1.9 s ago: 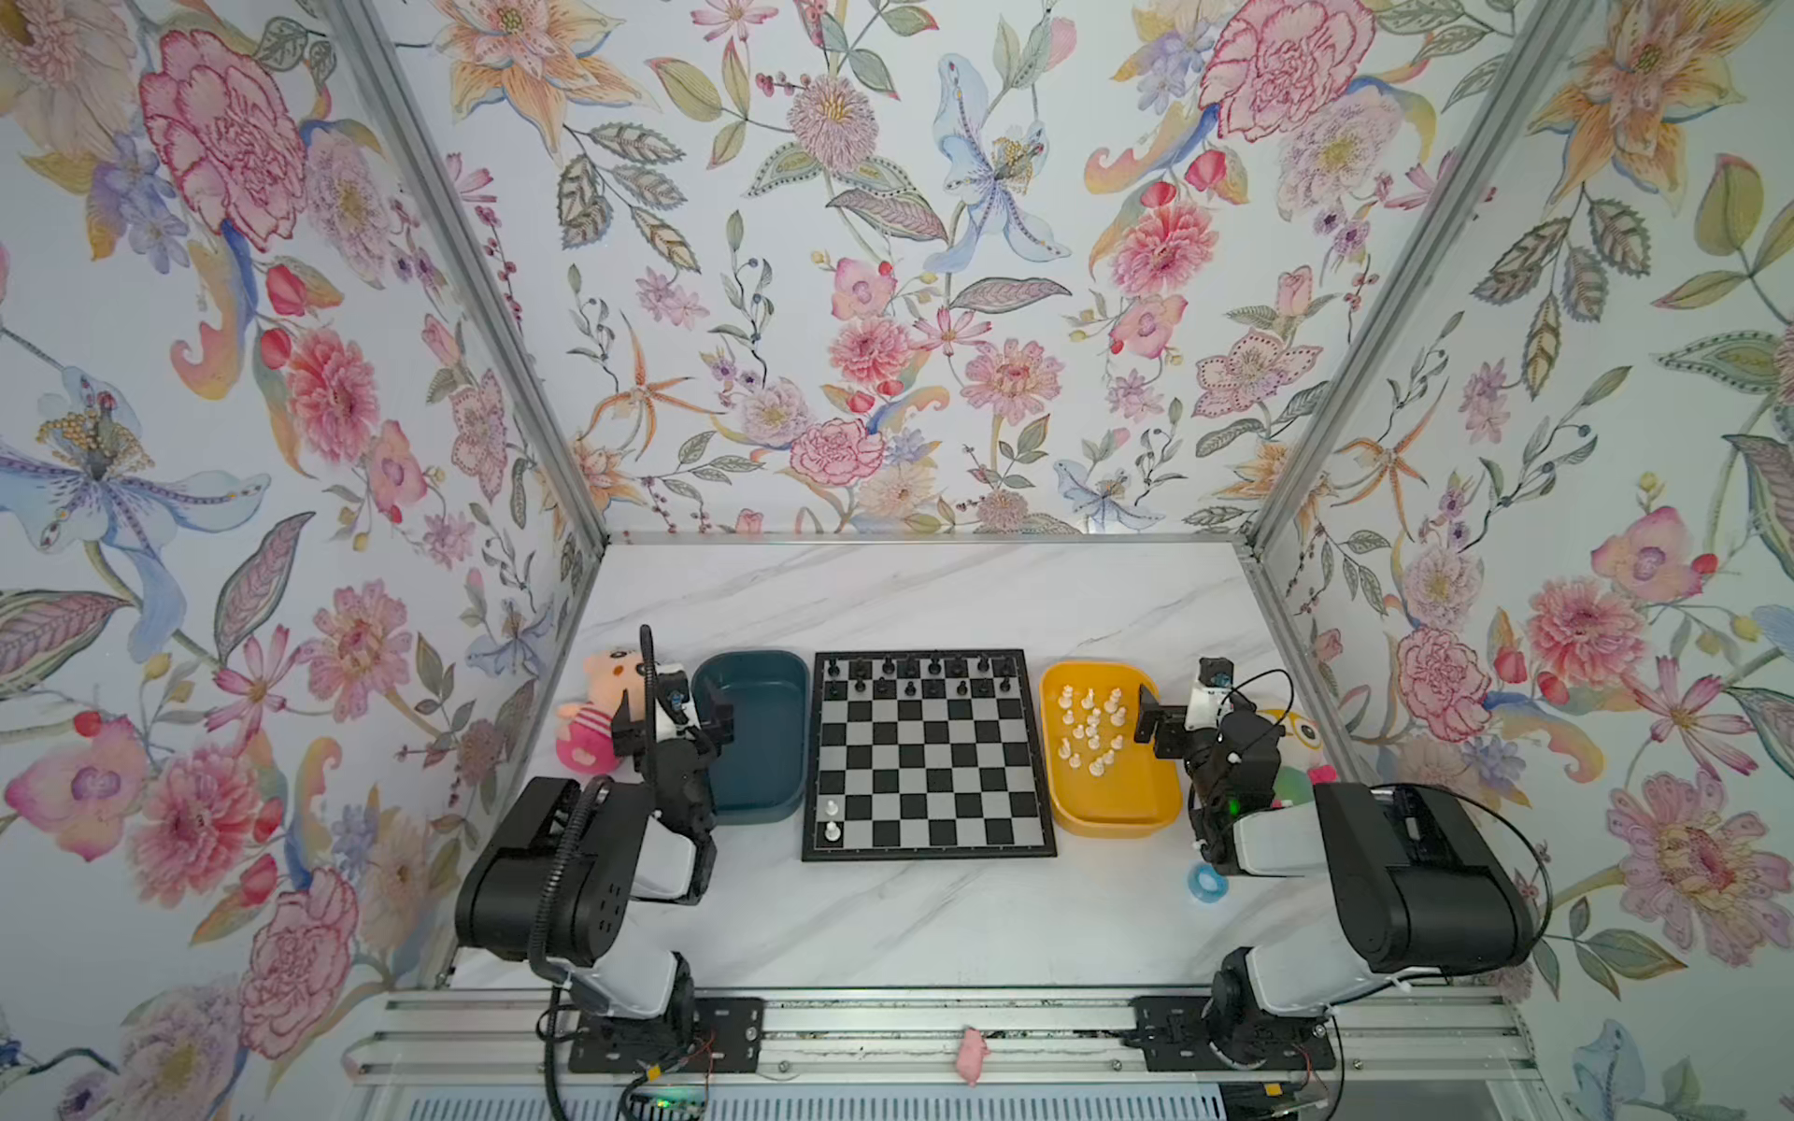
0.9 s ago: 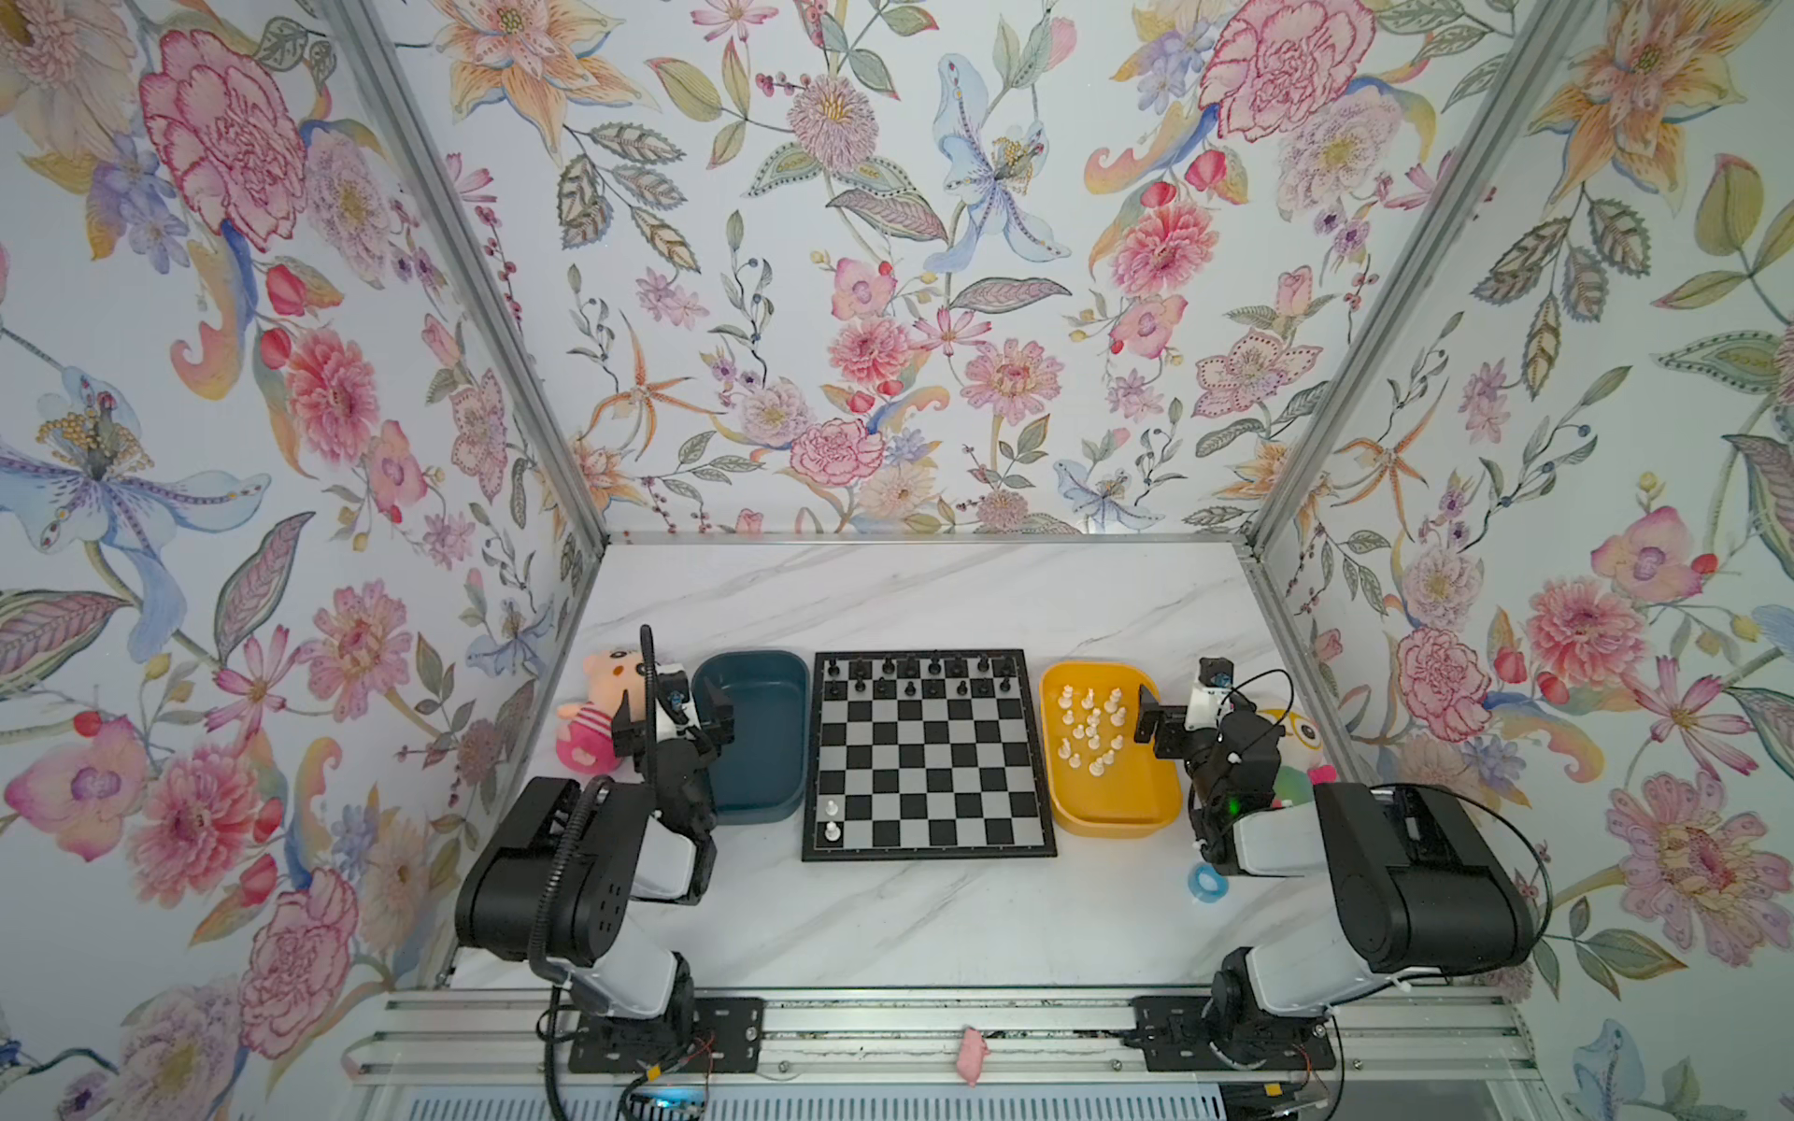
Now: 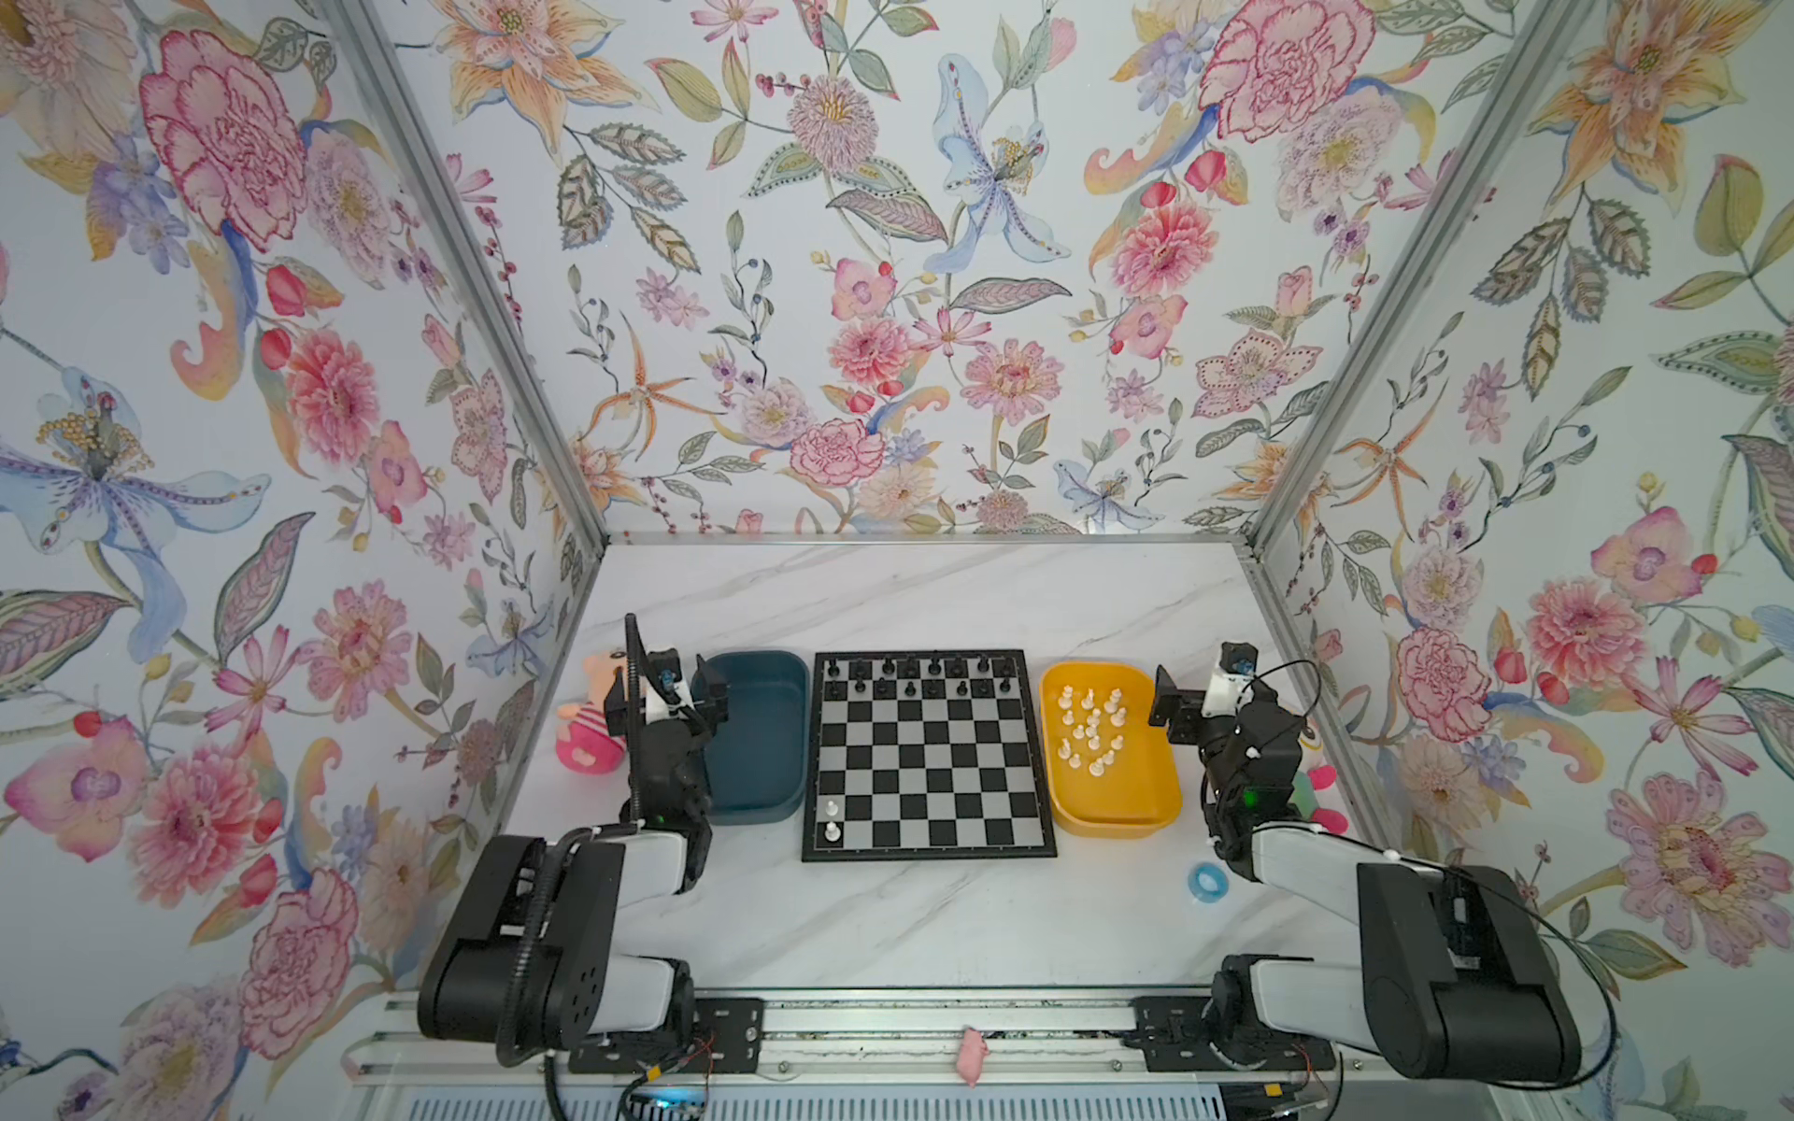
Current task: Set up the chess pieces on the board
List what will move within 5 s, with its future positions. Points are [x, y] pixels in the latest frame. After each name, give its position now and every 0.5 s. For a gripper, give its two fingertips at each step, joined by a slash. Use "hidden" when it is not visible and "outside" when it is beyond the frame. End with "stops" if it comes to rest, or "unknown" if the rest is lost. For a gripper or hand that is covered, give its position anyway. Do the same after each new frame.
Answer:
robot's left gripper: [622, 671]/[696, 659] [642, 613]/[718, 610] [703, 583]/[770, 590] [738, 582]/[802, 593] stops
robot's right gripper: [1160, 670]/[1231, 673] [1168, 634]/[1245, 637] [1120, 632]/[1169, 630] [1071, 686]/[1090, 684] [1064, 700]/[1076, 698] stops

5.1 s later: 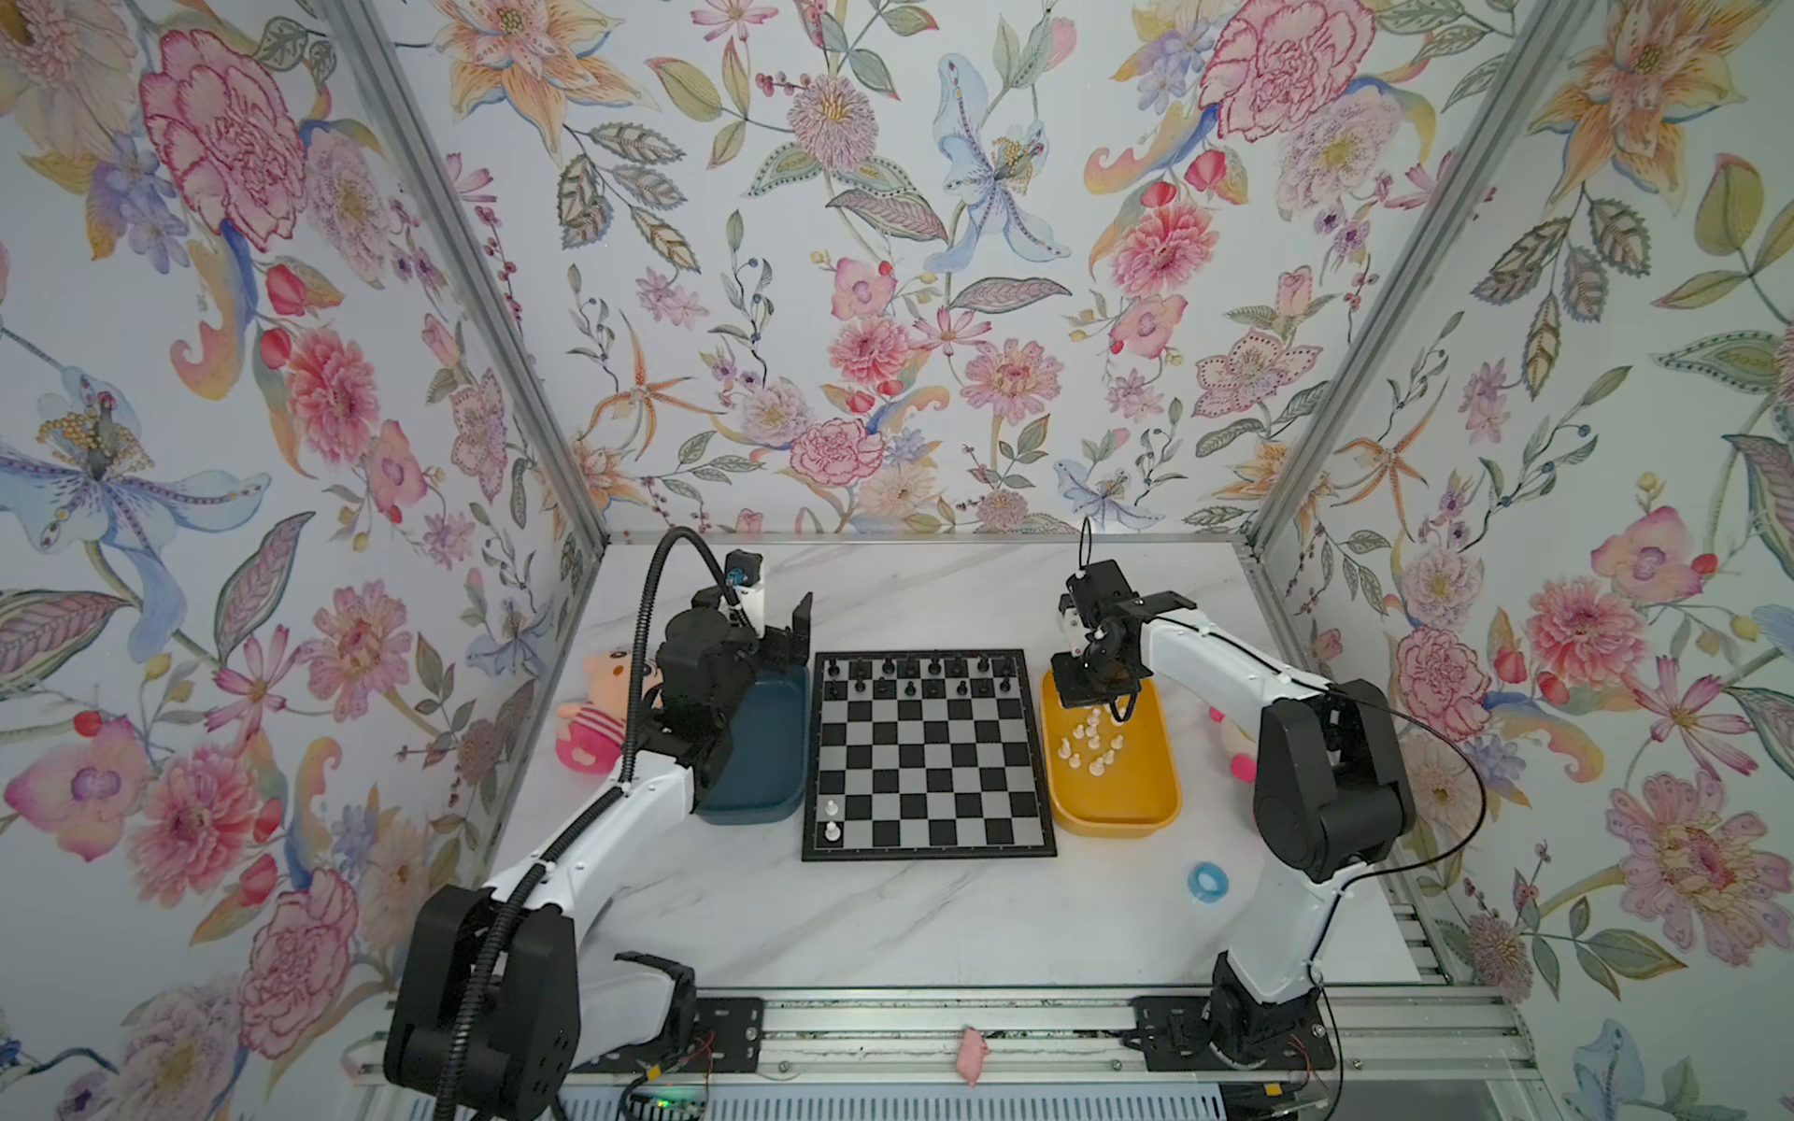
robot's left gripper: [744, 582]/[811, 597] [713, 587]/[786, 597] [649, 609]/[732, 604] [629, 630]/[714, 620] [628, 633]/[713, 623] [627, 637]/[711, 627] [627, 640]/[712, 630] [627, 642]/[712, 631] [628, 644]/[713, 633] [643, 646]/[724, 639] [653, 630]/[732, 625]
robot's right gripper: [1070, 697]/[1074, 696] [987, 697]/[991, 695] [882, 765]/[886, 763] [862, 784]/[866, 781] [855, 798]/[858, 795] [854, 800]/[857, 797] [855, 803]/[858, 800] [852, 812]/[863, 803] [865, 796]/[881, 783] [1002, 695]/[1020, 688] [1102, 690]/[1120, 688]

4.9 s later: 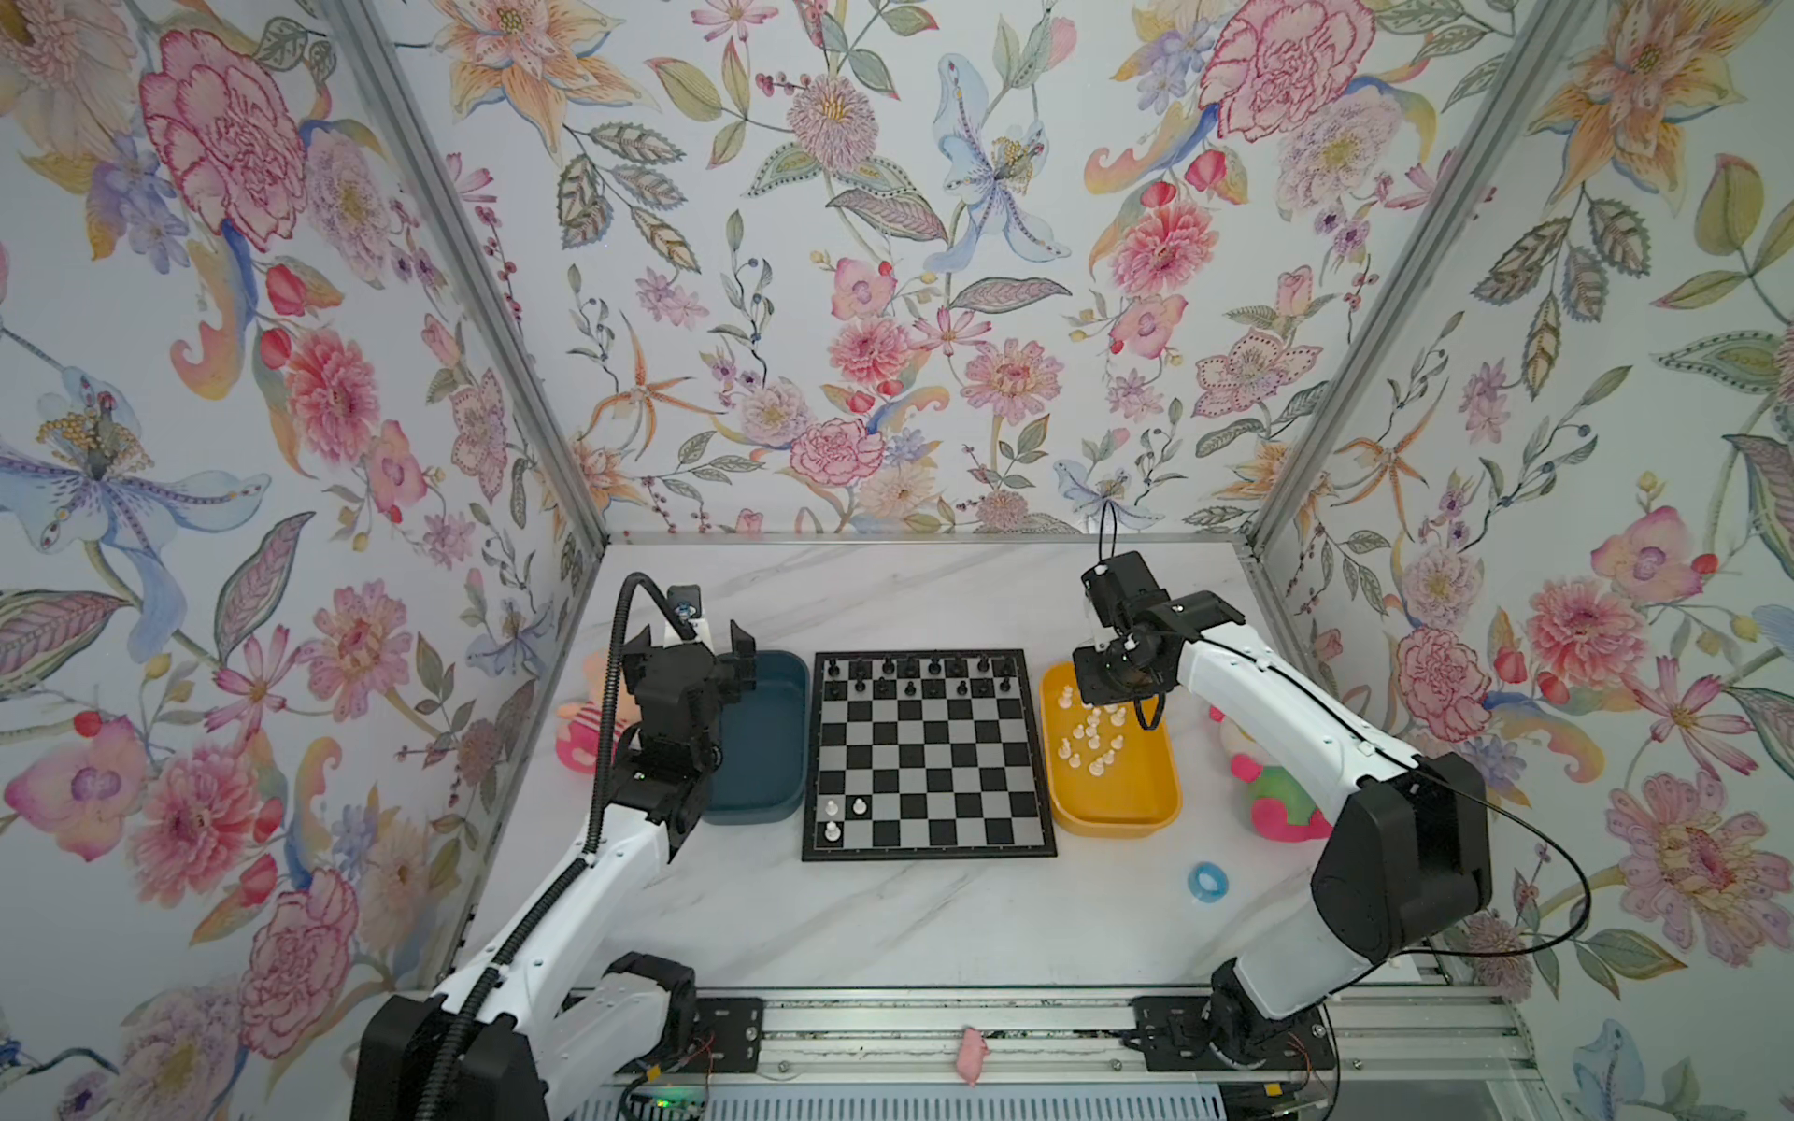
robot's left gripper: [653, 631]/[732, 625] [653, 625]/[731, 618] [652, 619]/[730, 612] [652, 619]/[731, 612] [652, 619]/[731, 612] [652, 619]/[730, 611] [652, 621]/[731, 613] [650, 621]/[729, 613] [641, 627]/[723, 618] [632, 636]/[716, 626] [616, 643]/[703, 629]
robot's right gripper: [1092, 688]/[1109, 685] [1114, 686]/[1128, 686] [1091, 680]/[1102, 679] [1084, 688]/[1094, 687] [1084, 687]/[1095, 687] [1083, 684]/[1096, 683] [1082, 693]/[1096, 691] [1088, 692]/[1090, 692] [1084, 670]/[1087, 670] [1024, 672]/[1027, 671] [924, 758]/[926, 757]

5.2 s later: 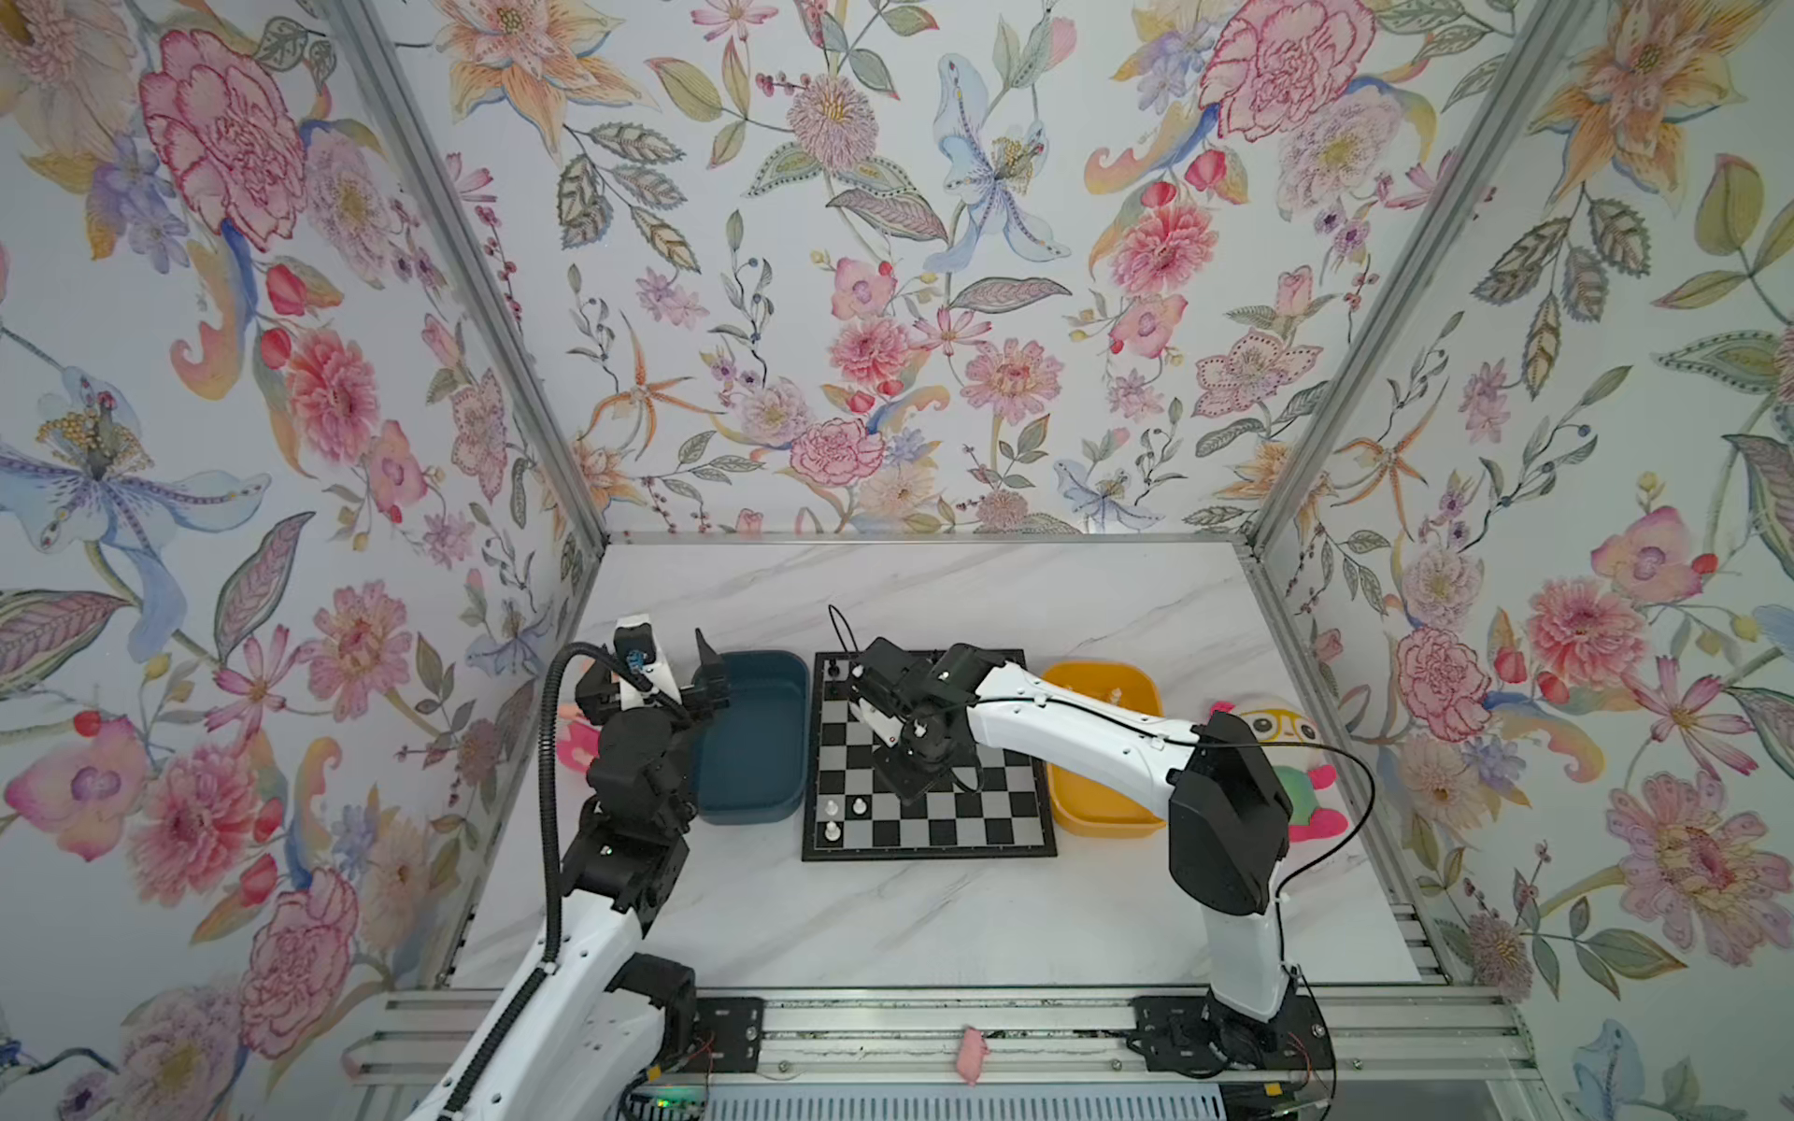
robot's left gripper: [611, 649]/[698, 633] [605, 653]/[693, 635] [608, 652]/[695, 635] [610, 655]/[696, 638] [610, 657]/[697, 640] [611, 658]/[697, 641] [610, 660]/[697, 643] [618, 661]/[703, 645] [637, 659]/[718, 647] [649, 647]/[728, 636] [653, 646]/[731, 636]
robot's right gripper: [903, 782]/[906, 780] [868, 815]/[870, 812] [862, 826]/[864, 824] [858, 829]/[860, 827] [853, 826]/[855, 824] [847, 832]/[860, 820] [850, 830]/[867, 816] [906, 758]/[925, 746] [1030, 687]/[1049, 681] [1096, 689]/[1114, 685] [1119, 702]/[1135, 700]

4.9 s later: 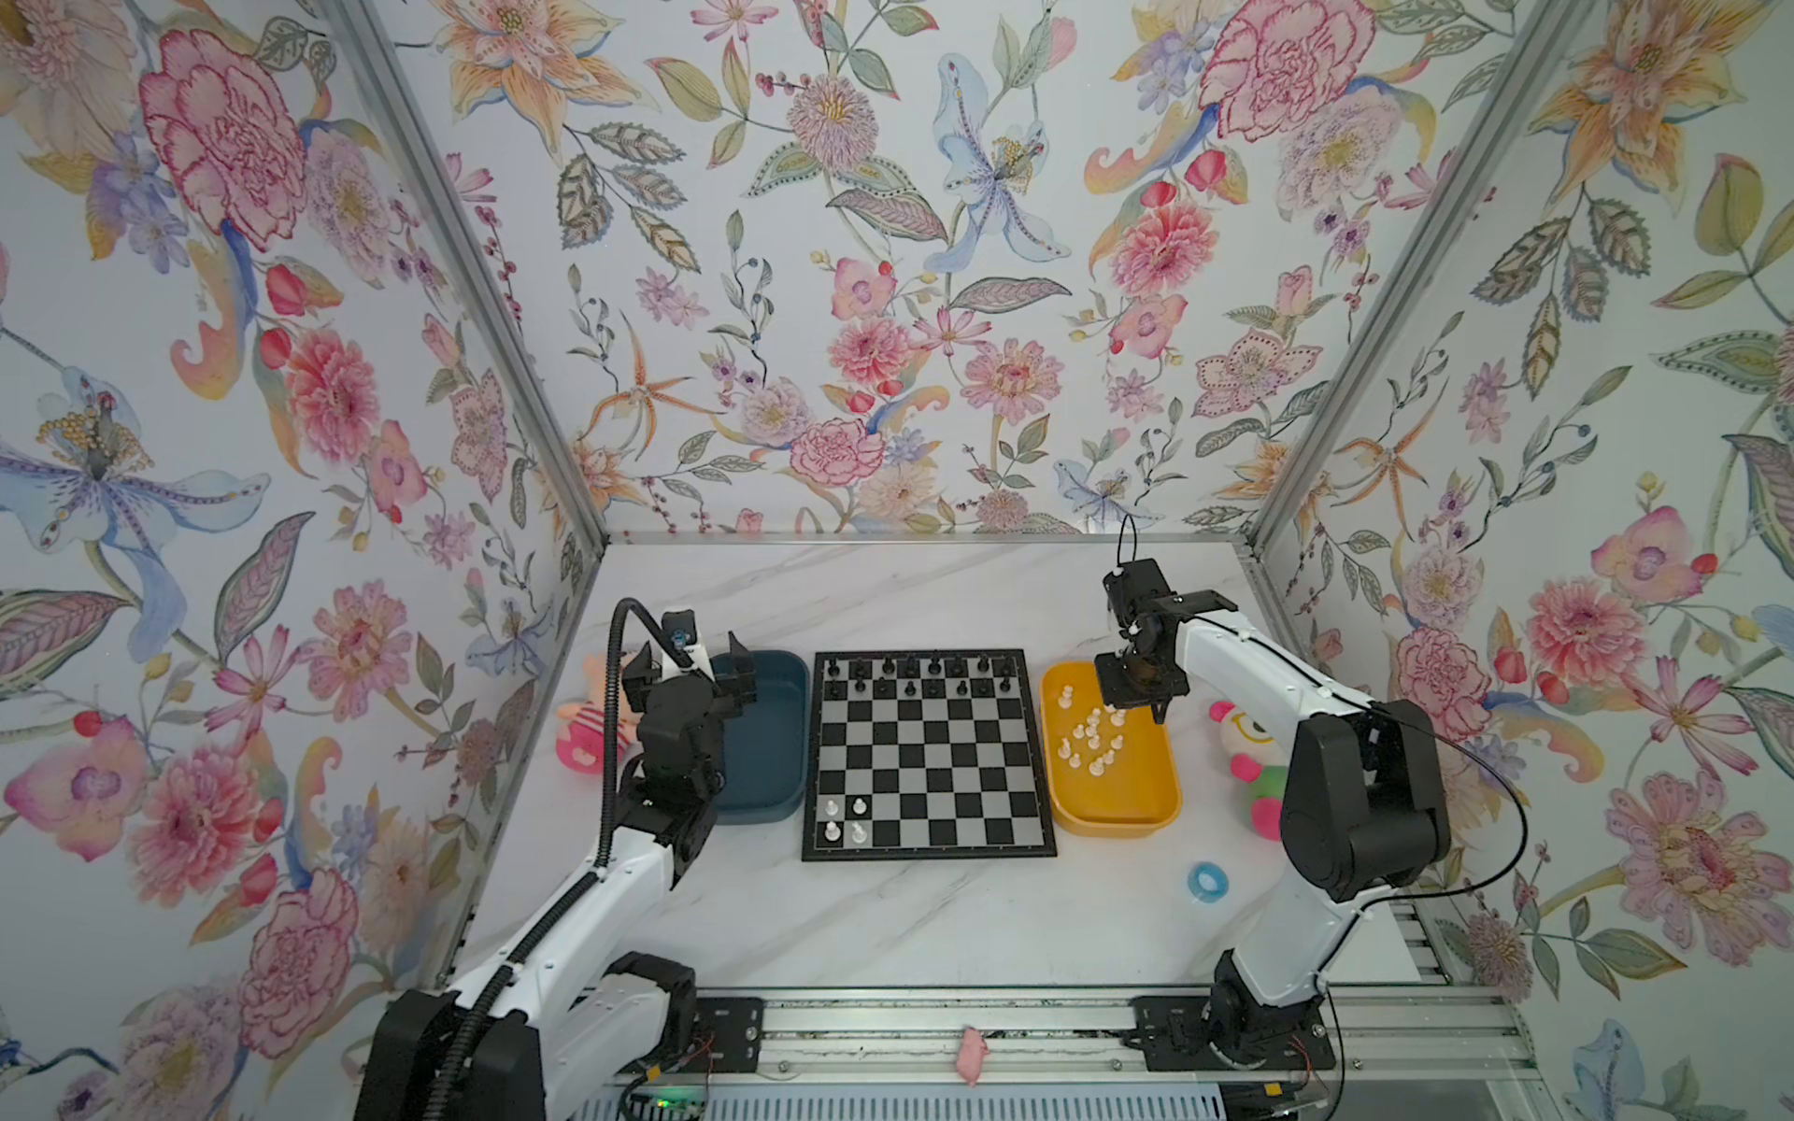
robot's left gripper: [653, 646]/[731, 636] [653, 646]/[731, 636] [654, 646]/[732, 637] [654, 646]/[732, 637] [652, 645]/[730, 635] [643, 646]/[724, 635] [629, 651]/[713, 639] [618, 662]/[704, 647] stops
robot's right gripper: [1119, 698]/[1136, 696] [1115, 708]/[1130, 708] [1113, 710]/[1127, 709] [1115, 712]/[1125, 712] [1118, 713]/[1123, 713] [1096, 685]/[1101, 684] [949, 750]/[953, 748] [885, 814]/[890, 811] [885, 823]/[889, 820] stops

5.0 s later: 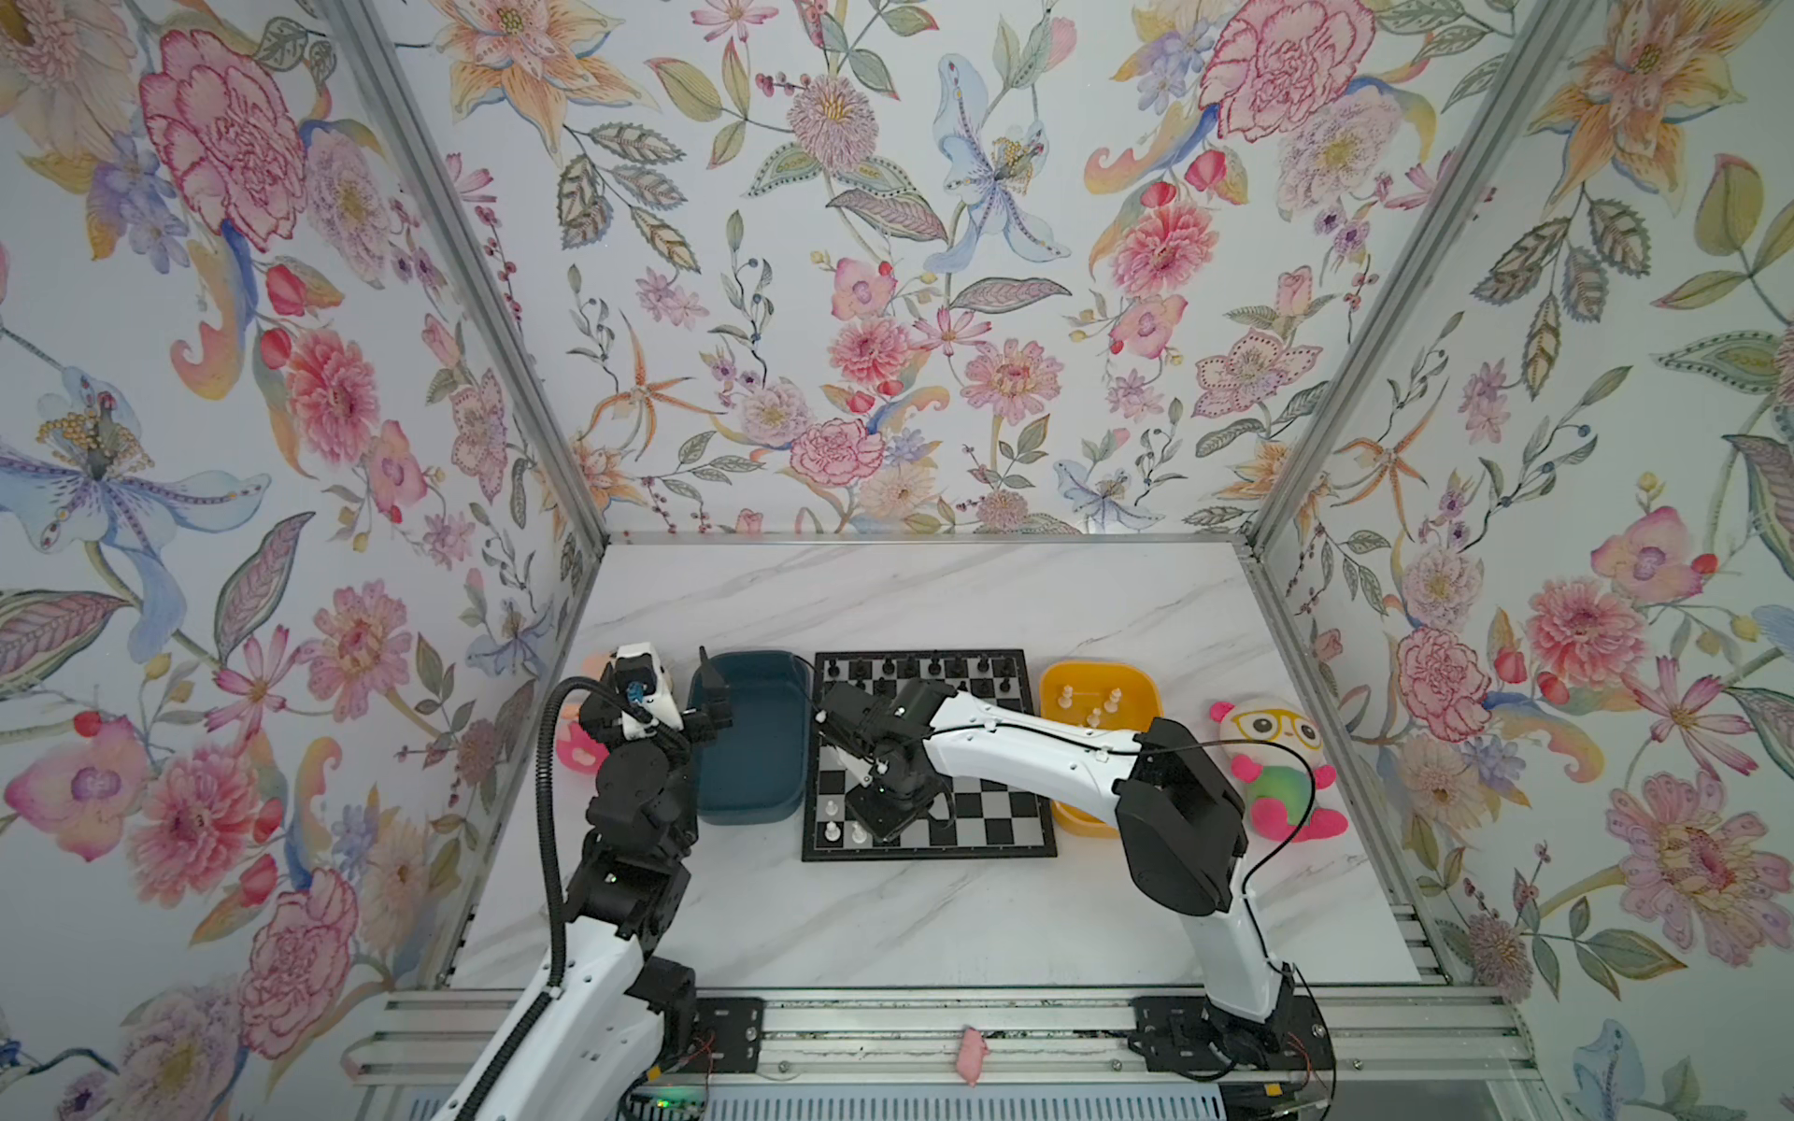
robot's right gripper: [878, 832]/[893, 820] [902, 788]/[923, 774] [1045, 707]/[1061, 703] [1074, 706]/[1086, 705] [1071, 716]/[1083, 714] [1073, 721]/[1084, 720] [1073, 727]/[1084, 726] [1075, 727]/[1079, 727] [1076, 726]/[1080, 725] [1039, 697]/[1043, 696] [913, 752]/[916, 750]

